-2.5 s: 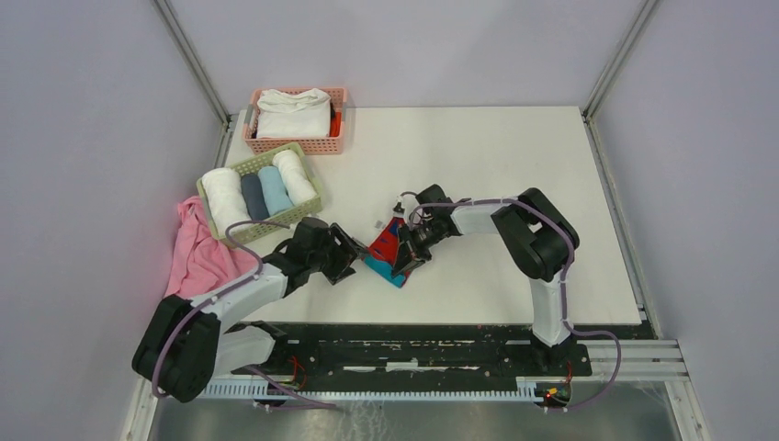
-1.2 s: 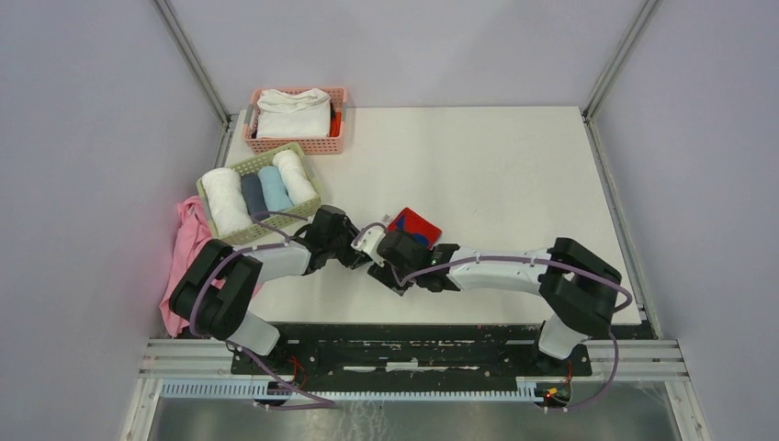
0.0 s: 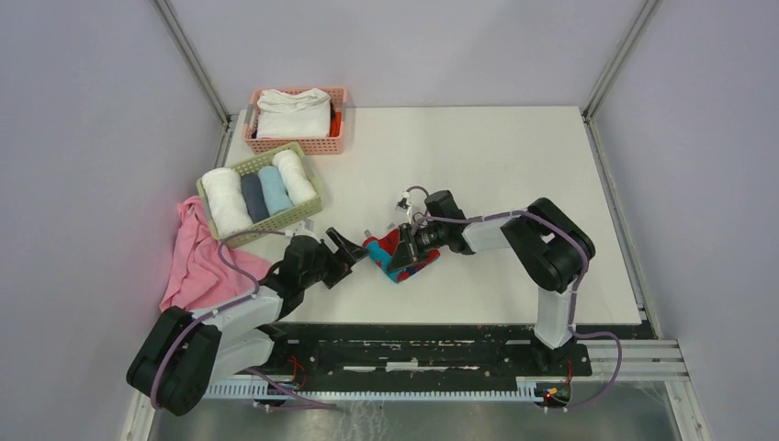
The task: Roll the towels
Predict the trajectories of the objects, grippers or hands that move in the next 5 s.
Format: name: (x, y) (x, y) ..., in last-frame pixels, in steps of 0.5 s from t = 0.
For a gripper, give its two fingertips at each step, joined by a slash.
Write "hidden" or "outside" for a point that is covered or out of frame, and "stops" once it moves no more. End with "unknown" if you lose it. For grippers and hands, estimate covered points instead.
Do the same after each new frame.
red and blue towel: (402, 255) (407, 253) (401, 254) (390, 250) (382, 255) stops
robot's left gripper: (351, 268)/(368, 251) (368, 256)/(381, 242) (387, 252)/(390, 248) (363, 251)/(366, 247) (349, 257)/(353, 253) (349, 257)/(353, 254) (338, 269)/(351, 252) (338, 272)/(353, 250) (353, 265)/(366, 245) (358, 261)/(365, 249) (359, 257)/(365, 245)
robot's right gripper: (389, 269)/(389, 269) (395, 273)/(395, 273) (402, 277)/(403, 278) (402, 268)/(413, 261) (377, 281)/(389, 263) (379, 281)/(385, 271) (385, 279)/(385, 279) (389, 275)/(389, 275) (394, 274)/(394, 274) (396, 272)/(399, 273) (393, 271)/(405, 257)

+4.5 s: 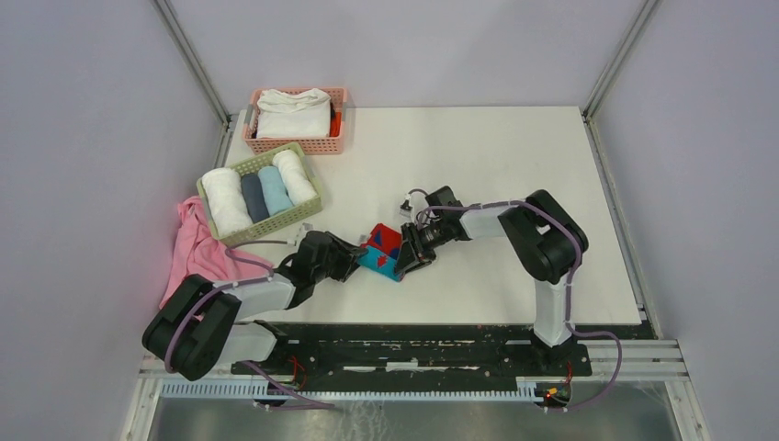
robot's left gripper: (358, 261)/(365, 249) (359, 257)/(365, 245) (359, 255)/(367, 243) (360, 255)/(367, 243) (347, 266)/(360, 245) (355, 265)/(368, 245) (374, 253)/(382, 240) (375, 252)/(382, 245) (364, 259)/(372, 251) (359, 264)/(367, 254) (348, 264)/(364, 242)
robot's right gripper: (395, 272)/(400, 272) (392, 271)/(404, 256) (392, 264)/(403, 245) (390, 272)/(397, 257) (390, 275)/(393, 271) (394, 271)/(395, 271) (398, 272)/(400, 273) (410, 267)/(422, 261) (387, 278)/(399, 260) (388, 281)/(394, 272) (393, 276)/(393, 276)

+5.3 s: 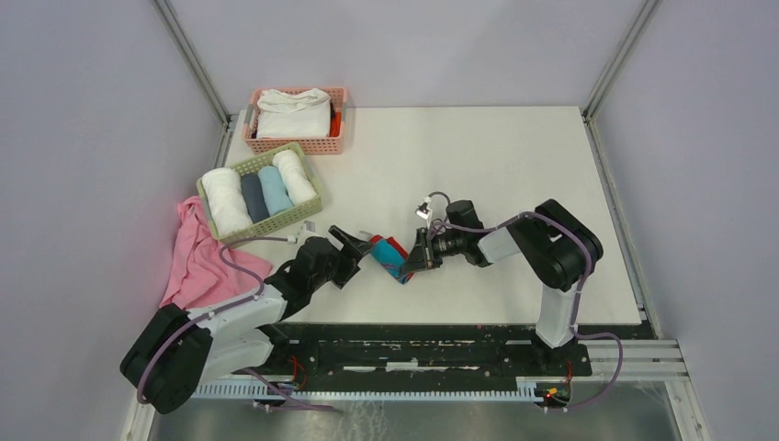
red and blue towel: (391, 258) (396, 256) (399, 254) (388, 243) (332, 193) (295, 180) (286, 184) (283, 187) stops
robot's left gripper: (358, 265)/(372, 244) (384, 260)/(396, 242) (397, 256)/(405, 245) (391, 246)/(395, 242) (333, 193)/(338, 190) (286, 166)/(290, 162) (281, 191)/(285, 187) (278, 195)/(297, 184) (269, 186)/(296, 172) (246, 185)/(279, 171) (216, 202)/(255, 189)
robot's right gripper: (402, 271)/(402, 271) (408, 270)/(409, 270) (407, 267)/(408, 268) (406, 257)/(416, 262) (417, 251)/(434, 248) (419, 255)/(436, 251) (418, 257)/(436, 252) (418, 260)/(436, 255) (423, 257)/(442, 252) (456, 223)/(484, 215) (521, 204)/(563, 200)

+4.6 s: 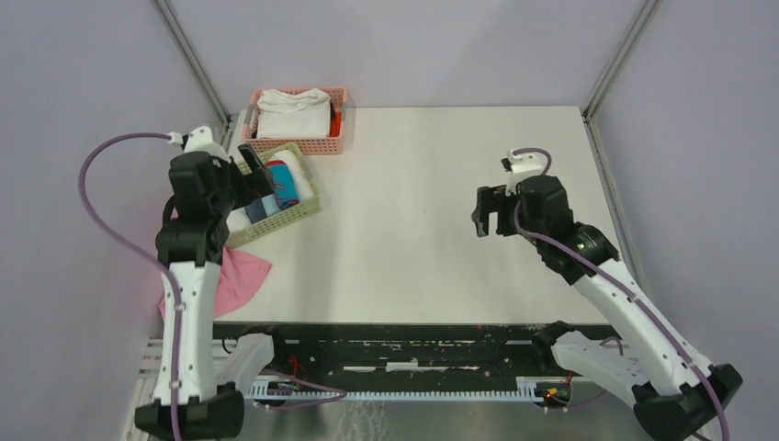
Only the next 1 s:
robot's left gripper: (235, 185)/(271, 172) (213, 208)/(251, 193) (237, 209)/(273, 196)
robot's right gripper: (474, 214)/(508, 206) (530, 205)/(573, 203) (541, 215)/(585, 216)

